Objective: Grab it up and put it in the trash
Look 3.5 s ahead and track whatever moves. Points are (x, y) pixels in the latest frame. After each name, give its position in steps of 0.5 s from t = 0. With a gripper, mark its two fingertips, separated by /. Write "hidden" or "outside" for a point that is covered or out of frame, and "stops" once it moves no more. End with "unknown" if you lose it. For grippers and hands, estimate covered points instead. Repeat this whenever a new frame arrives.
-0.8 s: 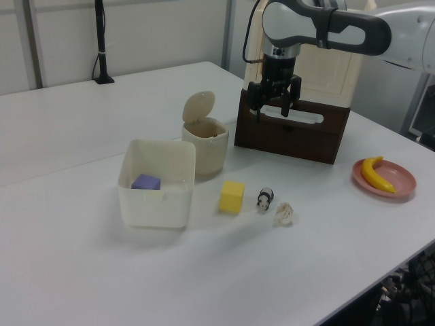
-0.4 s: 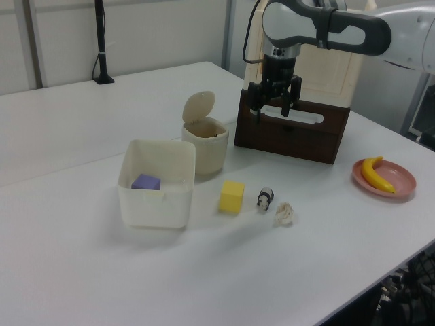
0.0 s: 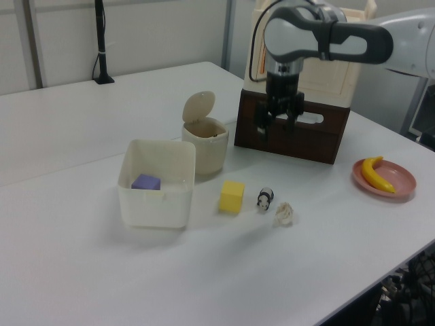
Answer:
crumpled white paper ball: (284, 214) (284, 214) (284, 214) (279, 200) (250, 142) (213, 119) hidden hidden
gripper: (289, 132)/(265, 141) (296, 174)/(276, 186) (299, 204)/(284, 216) (287, 209)/(284, 212) (259, 145)/(255, 147) (219, 122)/(215, 122) (220, 118)/(204, 121) (248, 109)/(221, 113)

